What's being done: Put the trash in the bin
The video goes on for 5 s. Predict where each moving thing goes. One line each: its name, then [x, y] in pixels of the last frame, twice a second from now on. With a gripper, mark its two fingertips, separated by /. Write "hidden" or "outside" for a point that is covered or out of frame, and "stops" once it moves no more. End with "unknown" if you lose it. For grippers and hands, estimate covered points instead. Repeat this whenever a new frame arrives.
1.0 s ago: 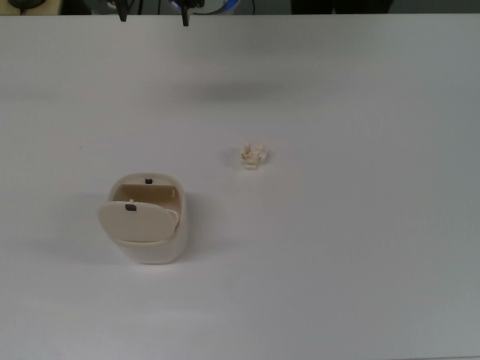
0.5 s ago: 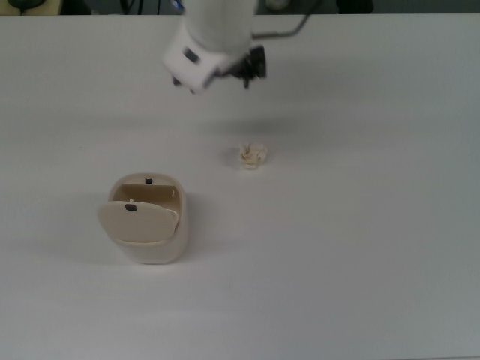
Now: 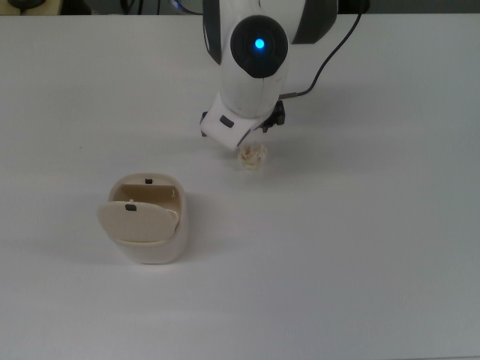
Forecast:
crumpled white paper ball: [253, 156] [253, 156] hidden [206, 144] [148, 138] [141, 171] hidden hidden hidden hidden hidden
gripper: [218, 135]/[262, 128] [230, 152]/[269, 144] [237, 155]/[259, 151] [199, 134]/[212, 134] [145, 140]/[162, 141] [125, 163]/[152, 165] [108, 154]/[167, 158] [114, 86]/[172, 92] [128, 32]/[186, 38] [133, 31]/[191, 36] [139, 26]/[197, 31]

